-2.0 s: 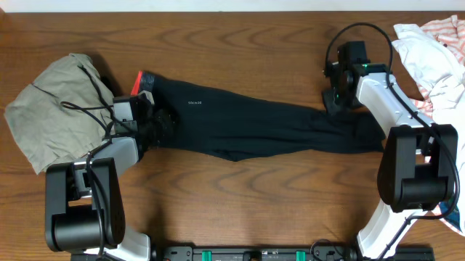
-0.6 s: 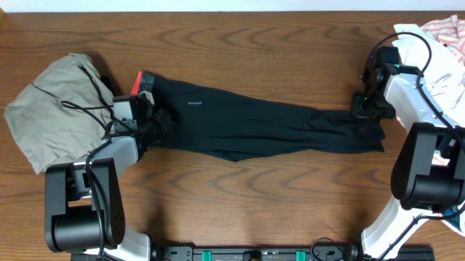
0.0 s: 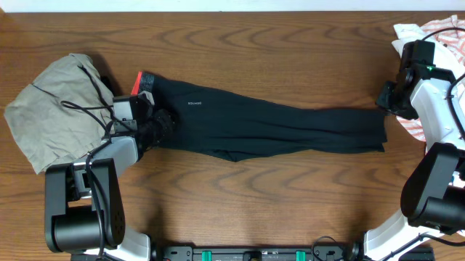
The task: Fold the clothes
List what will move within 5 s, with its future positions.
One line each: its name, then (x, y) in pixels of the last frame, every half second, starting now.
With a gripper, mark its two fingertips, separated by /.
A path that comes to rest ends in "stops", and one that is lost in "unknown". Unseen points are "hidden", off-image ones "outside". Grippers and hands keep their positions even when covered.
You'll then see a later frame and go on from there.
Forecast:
black leggings with red waistband: (248, 124) (248, 124) (248, 124) (248, 124) (248, 124) (248, 125) (251, 126) (251, 126) (251, 126) (251, 125) (264, 126)
robot's right gripper: (387, 105)/(401, 111) (389, 129)/(402, 135) (378, 135)/(389, 141) (380, 139)/(382, 140) (381, 136)/(381, 136) (399, 136)/(399, 136) (396, 135)/(405, 139) (384, 138)/(392, 143) (367, 122)/(383, 132) (363, 122)/(363, 122) (377, 124)/(377, 124)

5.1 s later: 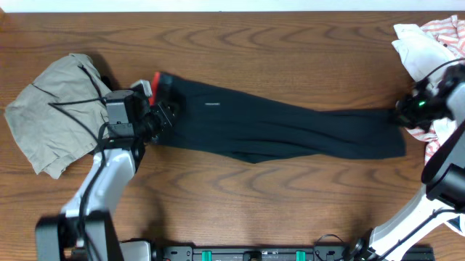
black leggings with red waistband: (269, 126) (282, 124) (255, 120) (246, 120) (245, 120) (245, 120) (245, 120) (245, 120) (246, 120) (250, 120) (254, 120)
robot's left gripper: (167, 111)/(176, 107) (166, 112)/(175, 107) (160, 119)/(171, 115) (160, 119)/(171, 115) (160, 119)/(171, 115) (160, 119)/(171, 115) (160, 119)/(171, 115) (155, 119)/(175, 112) (156, 123)/(182, 113) (151, 122)/(177, 110) (168, 117)/(184, 109)
robot's right gripper: (389, 120)/(389, 120) (393, 108)/(393, 108) (299, 96)/(299, 96) (242, 102)/(255, 102) (268, 104)/(283, 104) (258, 125)/(276, 123) (231, 138)/(245, 132) (239, 134)/(252, 127) (270, 108)/(287, 103) stops

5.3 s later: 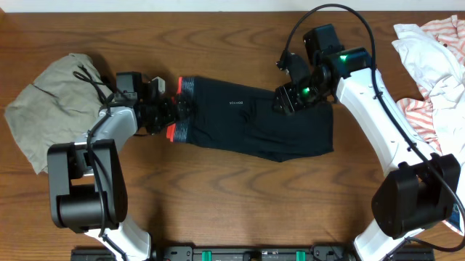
black leggings with red waistband: (256, 120) (256, 119) (257, 118) (257, 117) (257, 117) (258, 117) (259, 117) (259, 117) (259, 119) (259, 121) (241, 121)
robot's left gripper: (170, 121)/(193, 109) (175, 146)/(196, 126) (176, 135)/(194, 113) (166, 128)/(186, 107) (164, 125)/(184, 104) (169, 123)/(187, 103) (176, 124)/(185, 113) (181, 121)/(182, 121) (178, 115)/(178, 115) (174, 108)/(174, 107) (155, 109)/(155, 108)
robot's right gripper: (273, 108)/(289, 103) (273, 108)/(289, 103) (273, 109)/(289, 104) (273, 110)/(289, 105) (274, 110)/(289, 105) (274, 110)/(289, 105) (274, 110)/(289, 105) (274, 110)/(289, 105) (273, 109)/(289, 104) (273, 109)/(289, 103) (291, 104)/(310, 101)

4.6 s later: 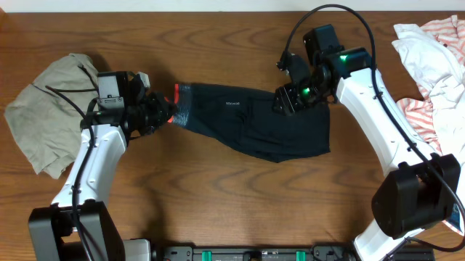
black leggings with red waistband: (259, 122) (236, 120) (238, 123) (253, 129) (259, 129) (257, 126) (255, 124) (255, 126) (256, 131) (257, 135) (258, 135)
robot's left gripper: (174, 108)/(174, 107) (146, 110)/(147, 110) (174, 90)/(175, 90) (237, 113)/(238, 113) (243, 105)/(244, 106) (202, 84)/(203, 84) (200, 87)/(201, 87) (219, 89)/(219, 89) (247, 102)/(247, 102) (256, 108)/(257, 109) (266, 108)/(268, 109)
robot's right gripper: (273, 109)/(289, 104) (301, 100)/(320, 99) (314, 100)/(334, 102) (325, 97)/(345, 102) (324, 98)/(345, 103) (313, 113)/(331, 115) (295, 132)/(313, 131) (291, 133)/(307, 130) (282, 137)/(298, 133) (278, 141)/(295, 137) (286, 140)/(306, 137)

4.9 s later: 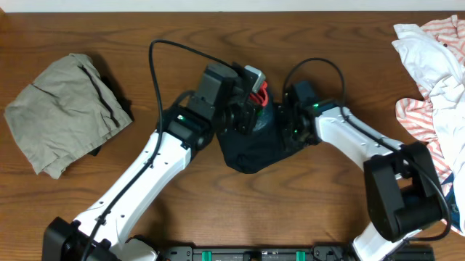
robot's left gripper: (261, 107)/(262, 107) (271, 116)/(289, 128) (215, 110)/(236, 116) (211, 132)/(231, 136) (216, 152)/(236, 155) (216, 150)/(238, 153) (221, 139)/(245, 141) (229, 160)/(253, 158) (216, 140)/(236, 140) (187, 83)/(205, 80) (212, 106)/(227, 103)
robot's right gripper: (282, 143)/(301, 140) (304, 123)/(327, 122) (294, 121)/(318, 120) (285, 117)/(295, 116) (287, 98)/(299, 98) (282, 108)/(299, 108) (281, 114)/(289, 114) (275, 100)/(289, 99) (283, 90)/(301, 89) (251, 116)/(261, 112) (242, 147)/(252, 143)

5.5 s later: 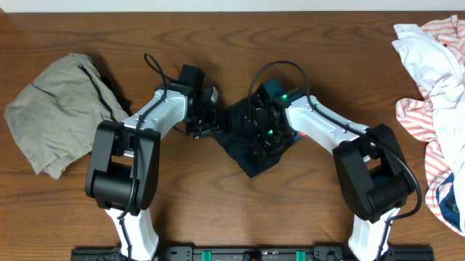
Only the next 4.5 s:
black leggings with red waistband: (256, 131) (266, 109) (274, 122) (267, 135) (266, 136) (266, 136) (268, 138) (273, 138) (271, 139) (212, 128)
robot's left gripper: (215, 134)/(229, 131) (215, 144)/(223, 142) (220, 122)/(228, 121) (222, 108)/(231, 106) (228, 118)/(245, 117) (233, 122)/(250, 125) (248, 124)/(264, 129) (258, 129)/(261, 130) (251, 131)/(252, 131) (195, 113)/(195, 114)
robot's right gripper: (253, 157)/(268, 152) (270, 131)/(290, 122) (281, 150)/(299, 137) (272, 150)/(288, 130) (284, 132)/(307, 115) (278, 143)/(300, 128) (274, 143)/(295, 129) (269, 139)/(289, 126) (269, 139)/(289, 126) (284, 115)/(311, 100)

